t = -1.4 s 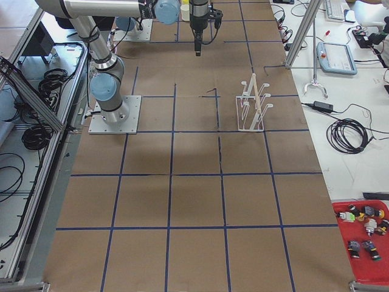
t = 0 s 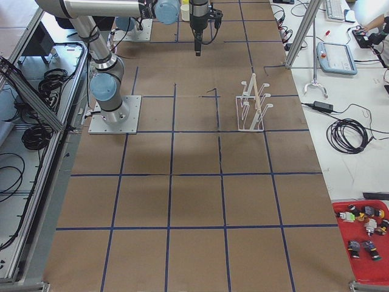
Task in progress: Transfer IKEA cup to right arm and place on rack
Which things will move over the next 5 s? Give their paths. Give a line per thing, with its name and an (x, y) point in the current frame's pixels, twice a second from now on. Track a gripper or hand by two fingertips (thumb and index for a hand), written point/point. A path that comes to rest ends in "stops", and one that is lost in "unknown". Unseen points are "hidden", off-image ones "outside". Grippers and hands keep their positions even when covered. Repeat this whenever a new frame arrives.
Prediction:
robot's left gripper: outside outside outside outside outside outside outside/(210, 6) (206, 7)/(207, 13) (207, 8)/(208, 14) (207, 10)/(207, 13) (208, 8)/(208, 8)
robot's right gripper: (199, 44)/(198, 56) (199, 44)/(198, 56) (200, 44)/(198, 56) (199, 44)/(198, 56) (199, 44)/(198, 56) (199, 44)/(197, 56) (199, 45)/(197, 57) (199, 45)/(198, 58) (202, 44)/(200, 57) (210, 39)/(206, 54) (218, 31)/(212, 47)

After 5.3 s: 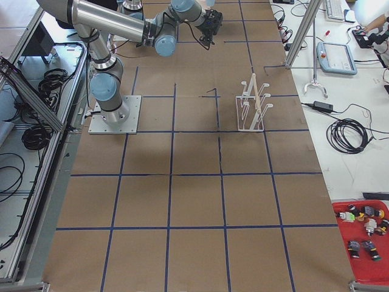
light blue cup: (210, 1) (220, 1) (231, 1) (239, 1) (232, 7) (221, 14) (216, 18) (215, 20) stops
robot's left gripper: outside outside outside outside (229, 4)/(229, 4) (215, 14)/(215, 14) (209, 18)/(209, 18) stops
robot's right gripper: (220, 27)/(214, 44) (219, 22)/(214, 40) (221, 22)/(214, 39) (218, 26)/(209, 41) (218, 27)/(209, 42) (217, 24)/(207, 38) (217, 22)/(207, 35) (219, 19)/(209, 32) (219, 19)/(208, 32) (220, 16)/(209, 29) (221, 15)/(211, 28)

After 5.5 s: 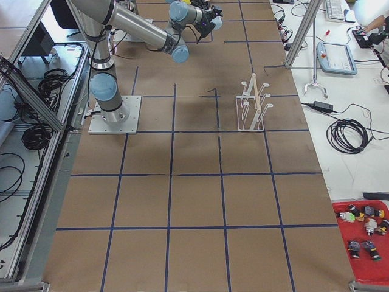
light blue cup: (215, 22) (215, 22) (216, 22) (217, 23) (225, 23) (237, 31) (252, 43) (262, 54) (269, 66) (273, 74) (271, 77)
human hand: (361, 32)/(357, 31) (361, 32)/(357, 31) (361, 32)/(357, 31) (361, 32)/(357, 31) (361, 32)/(357, 31) (358, 24)/(354, 23) (353, 14)/(349, 12) (355, 17)/(351, 15) (360, 27)/(356, 26) (363, 33)/(359, 32) (363, 33)/(359, 32)
robot's left gripper: (209, 18)/(208, 18) (209, 18)/(208, 18) (210, 17)/(209, 17) (215, 15)/(205, 15) (219, 8)/(210, 8) (227, 2)/(223, 4) (227, 2)/(228, 7) (215, 0)/(217, 7) outside/(206, 2) outside outside
robot's right gripper: (222, 16)/(211, 29) (222, 18)/(212, 29) (221, 19)/(213, 28) (221, 18)/(214, 27) (228, 17)/(220, 26) (242, 22)/(236, 35) (254, 40)/(252, 53) (270, 47)/(271, 58) (279, 60)/(281, 71) (278, 69)/(279, 80) (275, 72)/(276, 83)

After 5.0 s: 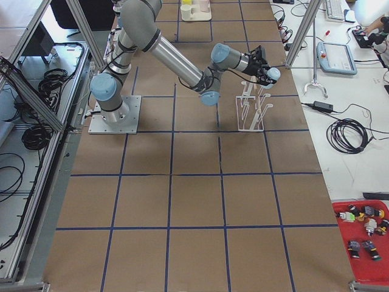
light blue cup: (270, 77) (268, 82) (266, 87) (264, 91) stops
robot's left gripper: outside outside outside (191, 4)/(191, 12) (189, 10)/(188, 17) (186, 10)/(186, 16) (187, 11)/(187, 16) (188, 13)/(188, 13) outside outside outside
robot's right gripper: (274, 72)/(276, 83) (272, 75)/(274, 86) (271, 72)/(273, 86) (271, 63)/(273, 77) (267, 36)/(271, 50) (250, 8)/(252, 25) outside/(232, 17) (226, 2)/(220, 22) (227, 7)/(220, 25) (229, 13)/(222, 30) (221, 19)/(214, 35)

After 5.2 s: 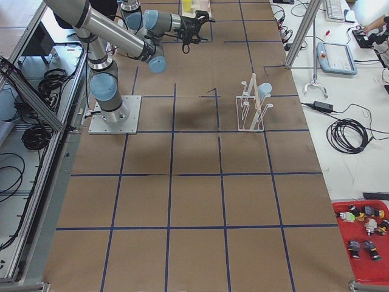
cream white cup: hidden hidden hidden (220, 5) (207, 13) (206, 15) (206, 17) stops
robot's left gripper: outside outside outside (208, 7)/(208, 7) (202, 13)/(201, 13) stops
robot's right gripper: (216, 22)/(209, 39) (211, 24)/(205, 40) (209, 21)/(203, 37) (209, 24)/(201, 38) (206, 23)/(198, 36) (206, 19)/(196, 32) (209, 17)/(198, 29) (212, 14)/(201, 26) stops

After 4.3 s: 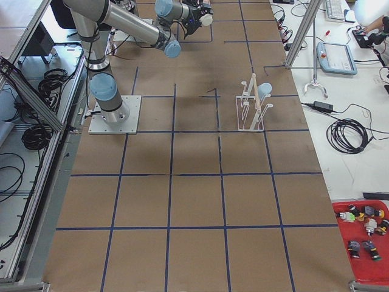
cream white cup: (205, 19) (205, 19) (206, 19) (208, 19) (210, 18) (230, 24) (250, 39) (264, 59) (276, 77) (277, 89) (277, 98)
human hand: (362, 32)/(357, 32) (362, 32)/(357, 32) (362, 32)/(357, 32) (362, 32)/(357, 32) (362, 32)/(357, 32) (362, 32)/(357, 32) (361, 28)/(356, 27) (359, 21)/(353, 18) (357, 15)/(350, 11) (356, 17)/(349, 12) (356, 18)/(348, 12)
robot's left gripper: (199, 15)/(199, 15) (199, 15)/(199, 15) (200, 14)/(199, 14) (205, 12)/(192, 13) (213, 3)/(201, 4) outside outside/(219, 3) outside/(213, 1) outside outside outside
robot's right gripper: (212, 14)/(202, 26) (212, 15)/(203, 24) (211, 15)/(204, 23) (212, 15)/(204, 23) (216, 14)/(208, 23) (242, 18)/(235, 29) (258, 31)/(252, 45) (269, 55)/(265, 68) (285, 72)/(284, 84) (290, 86)/(290, 97) (283, 92)/(283, 103)

